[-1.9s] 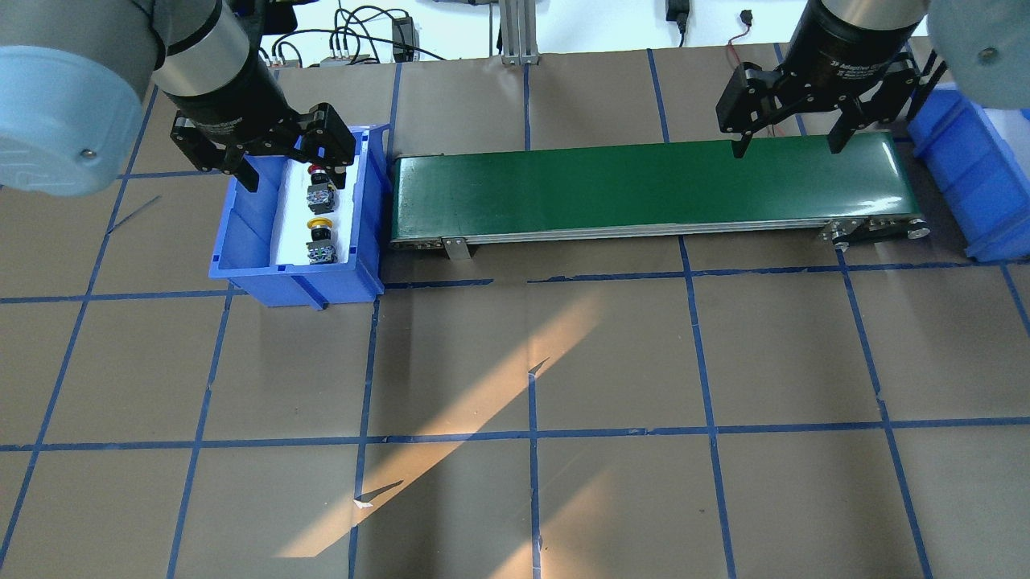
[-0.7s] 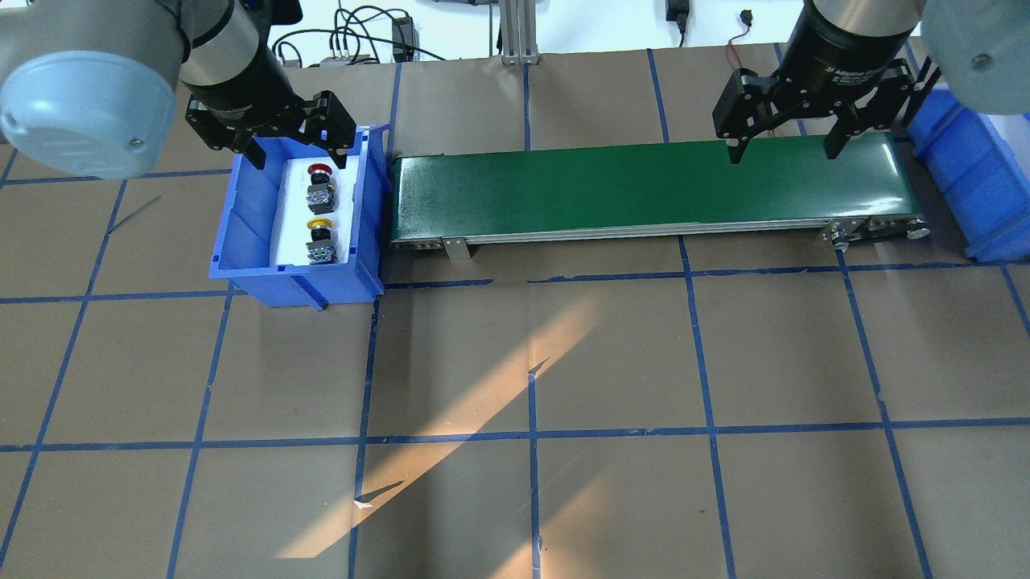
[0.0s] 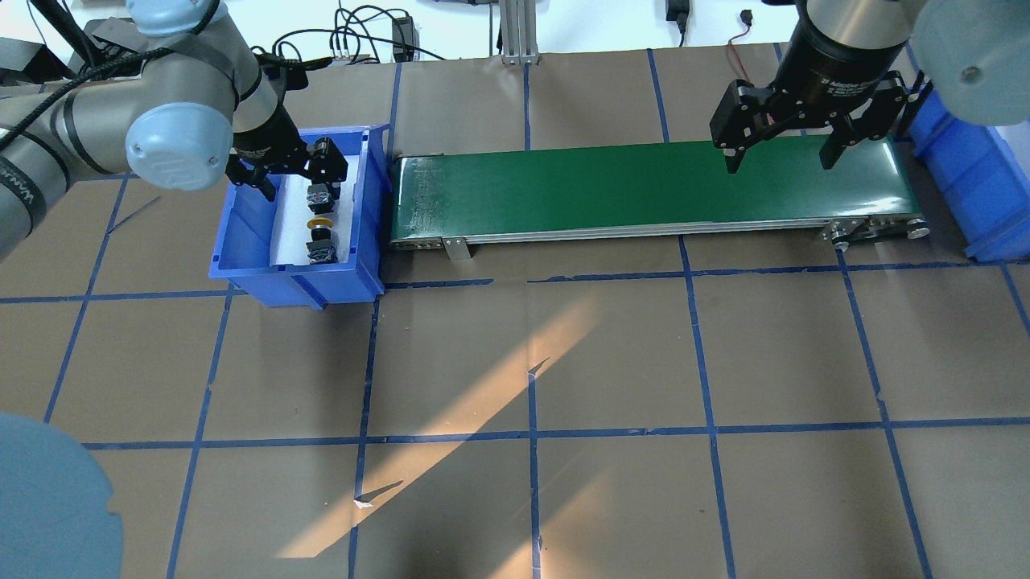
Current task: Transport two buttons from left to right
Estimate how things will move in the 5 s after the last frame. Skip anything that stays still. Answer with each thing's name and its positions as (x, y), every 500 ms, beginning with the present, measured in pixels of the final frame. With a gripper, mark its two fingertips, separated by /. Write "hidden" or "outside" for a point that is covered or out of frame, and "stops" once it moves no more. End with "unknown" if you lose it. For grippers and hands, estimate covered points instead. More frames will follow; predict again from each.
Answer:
yellow push button: (320, 241) (320, 241) (320, 241) (301, 240) (291, 184) (385, 165) (434, 179) (443, 190) (452, 191) (459, 191) (468, 190)
robot's left gripper: (275, 196)/(334, 194) (290, 225)/(343, 222) (300, 245)/(342, 242) (298, 237)/(318, 236) (282, 177)/(304, 176) (387, 156)/(409, 155) (431, 171)/(451, 169) (431, 188)/(454, 186) (391, 165)/(449, 159) (287, 146)/(347, 138) (267, 166)/(322, 160)

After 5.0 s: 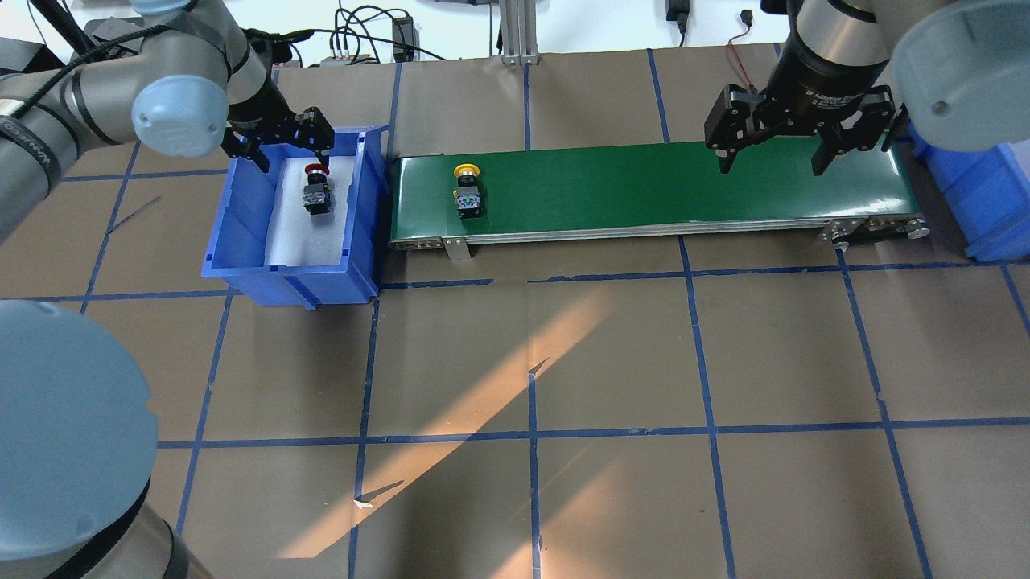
yellow push button: (468, 190) (475, 190) (483, 190) (492, 190) (500, 188) (507, 188) (514, 188) (521, 188) (530, 187) (538, 187) (547, 187)
red push button: (317, 188) (317, 188) (317, 187) (290, 162) (361, 159) (413, 174) (411, 188) (409, 191) (410, 194) (413, 196) (423, 195)
robot's left gripper: (268, 166)/(323, 161) (295, 186)/(345, 181) (307, 196)/(337, 193) (286, 171)/(311, 169) (358, 164)/(384, 162) (406, 180)/(430, 178) (403, 195)/(427, 194) (402, 196)/(425, 197) (402, 200)/(426, 201) (404, 200)/(427, 201) (375, 180)/(433, 184)

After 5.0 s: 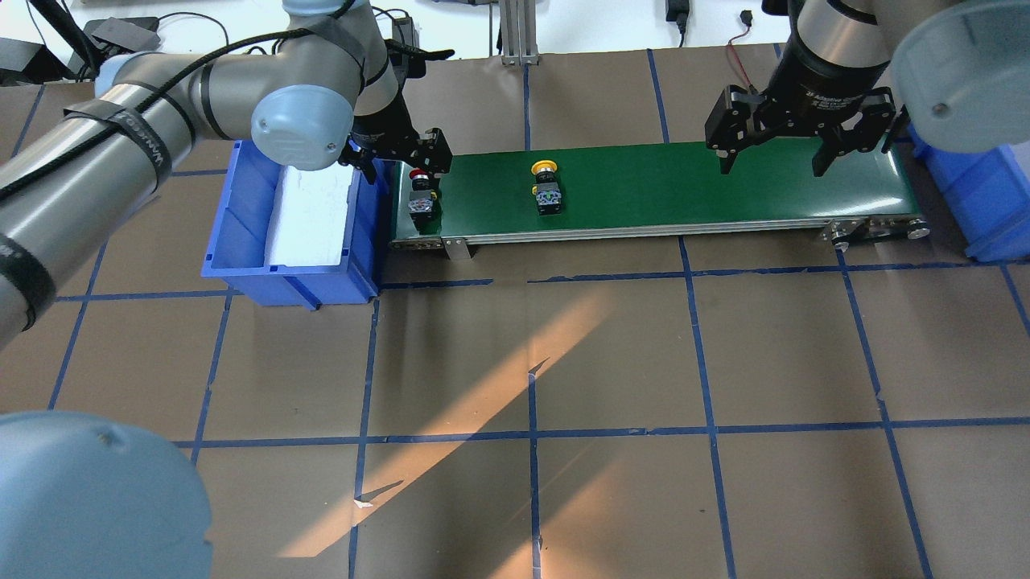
yellow push button: (547, 187) (554, 187) (562, 186) (570, 185) (578, 185) (586, 185) (593, 185) (601, 183) (610, 183) (618, 183) (626, 182)
red push button: (423, 195) (430, 195) (438, 194) (446, 193) (454, 192) (461, 192) (469, 191) (476, 191) (485, 191) (493, 190) (500, 190)
robot's left gripper: (374, 180)/(432, 184) (289, 182)/(362, 187) (247, 216)/(326, 220) (244, 217)/(323, 220) (241, 221)/(321, 224) (241, 223)/(321, 227) (241, 223)/(321, 227) (241, 224)/(321, 228) (243, 213)/(323, 216) stops

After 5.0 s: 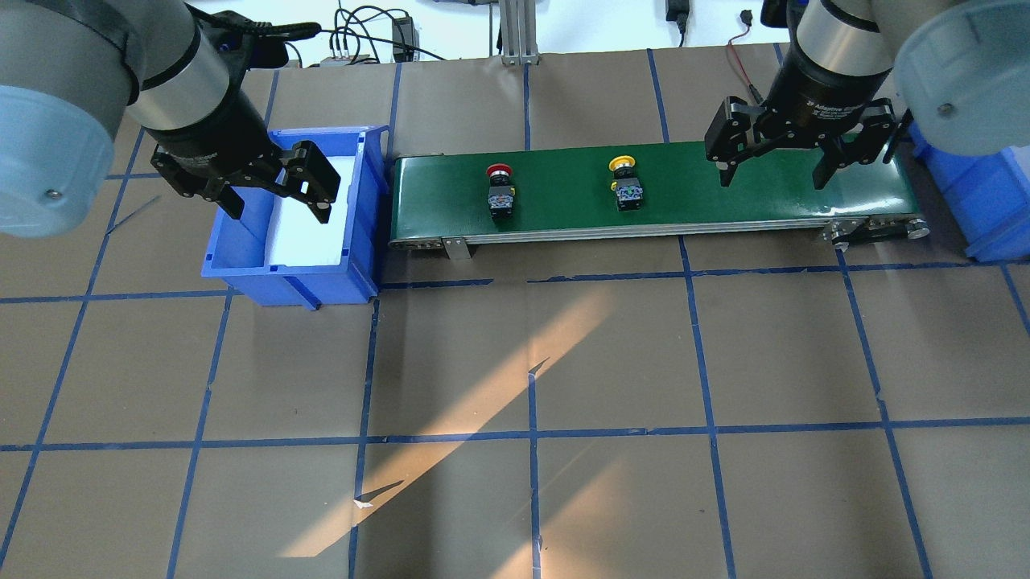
yellow push button: (626, 182) (634, 182) (643, 182) (651, 181) (660, 180) (669, 180) (677, 180) (685, 180) (694, 179) (703, 178) (711, 178)
red push button: (500, 190) (510, 190) (517, 188) (526, 188) (534, 188) (544, 187) (550, 187) (559, 186) (568, 185) (577, 185) (585, 185)
robot's right gripper: (727, 179)/(813, 182) (728, 179)/(814, 181) (730, 183)/(815, 184) (731, 184)/(815, 180) (731, 184)/(814, 179) (731, 183)/(815, 179) (732, 181)/(816, 177) (733, 174)/(817, 170) (789, 142)/(872, 142) (810, 138)/(881, 139) (789, 164)/(852, 165)

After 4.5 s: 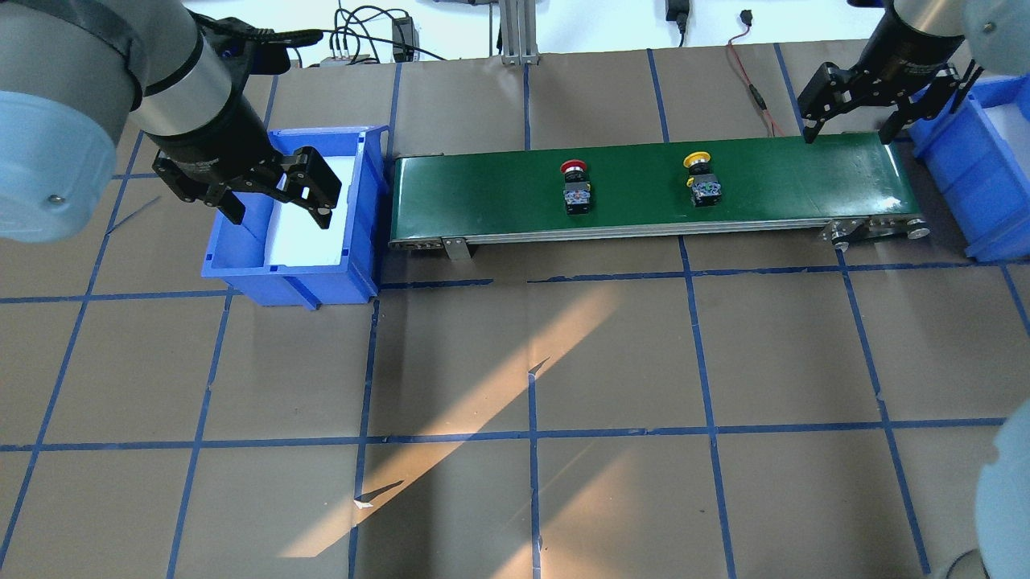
yellow push button: (702, 179) (711, 178) (720, 177) (728, 177) (736, 177) (744, 177) (752, 177) (762, 175) (774, 175) (793, 164) hidden
red push button: (576, 185) (585, 185) (593, 185) (601, 185) (610, 184) (618, 184) (627, 183) (634, 183) (644, 182) (653, 182) (661, 181)
robot's right gripper: (812, 137)/(884, 138) (790, 162)/(854, 164) (782, 166)/(844, 167) (780, 151)/(843, 150) (773, 156)/(835, 155) (761, 159)/(822, 157) (757, 163)/(817, 161) (750, 175)/(808, 173) (757, 182)/(797, 181) (788, 169)/(814, 167) (885, 145)/(913, 139)

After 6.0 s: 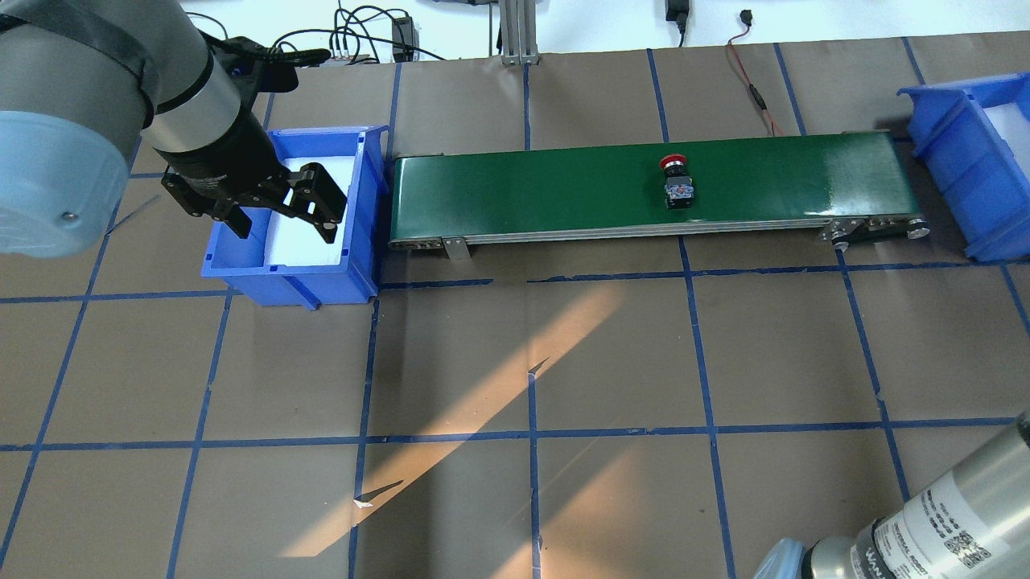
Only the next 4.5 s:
red push button: (678, 180) (685, 180) (693, 180) (703, 179) (710, 179) (718, 179) (727, 178) (735, 178) (743, 177) (752, 177)
robot's right gripper: outside outside outside outside outside outside (896, 93)/(968, 81) (770, 120)/(833, 114) (727, 155)/(787, 152) (725, 175)/(780, 173)

